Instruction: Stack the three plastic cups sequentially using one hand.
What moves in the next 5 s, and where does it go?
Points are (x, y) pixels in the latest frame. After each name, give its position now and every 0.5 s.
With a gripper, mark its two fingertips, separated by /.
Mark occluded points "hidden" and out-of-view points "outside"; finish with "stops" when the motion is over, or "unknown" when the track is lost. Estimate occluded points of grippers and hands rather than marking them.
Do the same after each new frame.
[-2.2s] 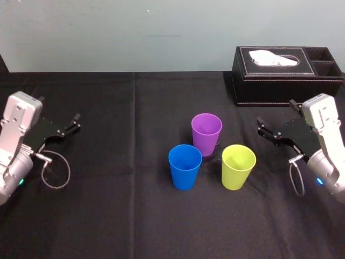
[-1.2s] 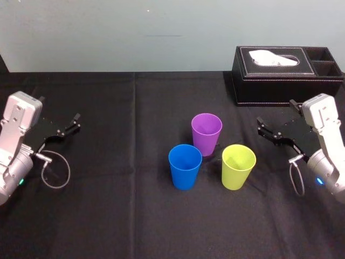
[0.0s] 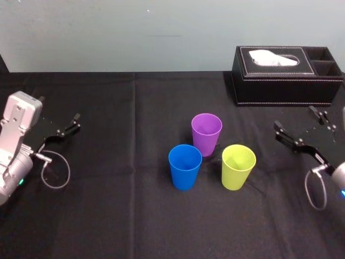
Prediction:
robot's right gripper: (276, 122)/(308, 109) (285, 134)/(314, 120) (270, 163)/(295, 143) (252, 185)/(274, 162) (246, 188)/(268, 166) (242, 186)/(263, 163) (235, 181)/(256, 158) (225, 173)/(246, 151) (223, 173)/(244, 151) (226, 169)/(241, 153) (226, 169)/(242, 153)

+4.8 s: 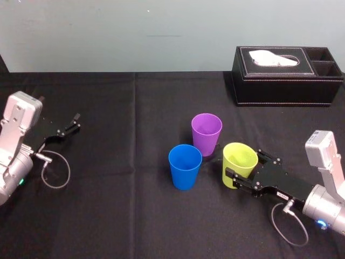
yellow-green plastic cup: (239, 165) (239, 165) (240, 154) (241, 137) (237, 114) (223, 111) (218, 109) (214, 108) (212, 108) stops
robot's right gripper: (226, 169)/(242, 153) (226, 169)/(242, 153) (226, 161)/(242, 143) (227, 142)/(243, 123) (222, 119)/(239, 101) (210, 116)/(225, 98) (205, 113)/(219, 96) (202, 112)/(216, 95) (199, 112)/(213, 96) stops

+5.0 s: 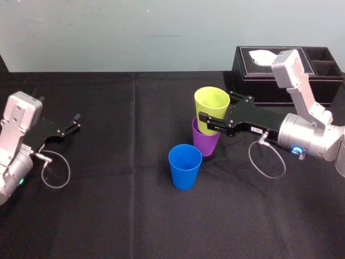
yellow-green plastic cup: (211, 110) (211, 110) (206, 130) stops
robot's right gripper: (199, 114)/(214, 98) (200, 114)/(214, 98) (198, 117)/(217, 95) (198, 117)/(217, 95) (204, 121)/(224, 96) (218, 156)/(234, 127) (217, 180)/(232, 151) (212, 184)/(225, 156) (203, 187)/(215, 159) (196, 182)/(208, 155) (189, 181)/(199, 153)

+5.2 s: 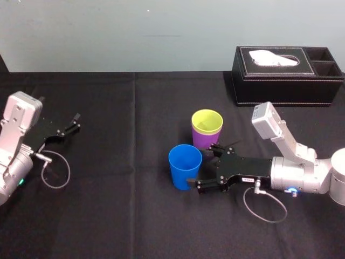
blue plastic cup: (185, 166) (185, 166) (185, 166) (185, 166) (185, 165) (187, 160) (190, 151) (198, 133) (206, 115) (212, 100) (211, 101)
robot's right gripper: (185, 181)/(196, 153) (178, 179)/(189, 151) (175, 177)/(186, 150) (176, 174)/(184, 153) (176, 173)/(184, 153) (176, 173)/(184, 153) (181, 157)/(189, 138) (190, 126)/(201, 107) (198, 109)/(209, 91) (201, 105)/(213, 88) (200, 106)/(211, 90)

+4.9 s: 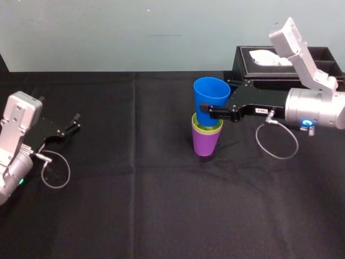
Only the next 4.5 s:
blue plastic cup: (211, 101) (210, 102) (209, 105) (209, 108) (208, 115) (207, 126) stops
robot's right gripper: (200, 106)/(211, 89) (199, 107)/(210, 90) (199, 111)/(210, 95) (199, 111)/(210, 95) (198, 114)/(212, 93) (198, 114)/(213, 92) (199, 113)/(214, 91) (224, 96)/(243, 76) (252, 97)/(275, 80) (263, 113)/(287, 99)

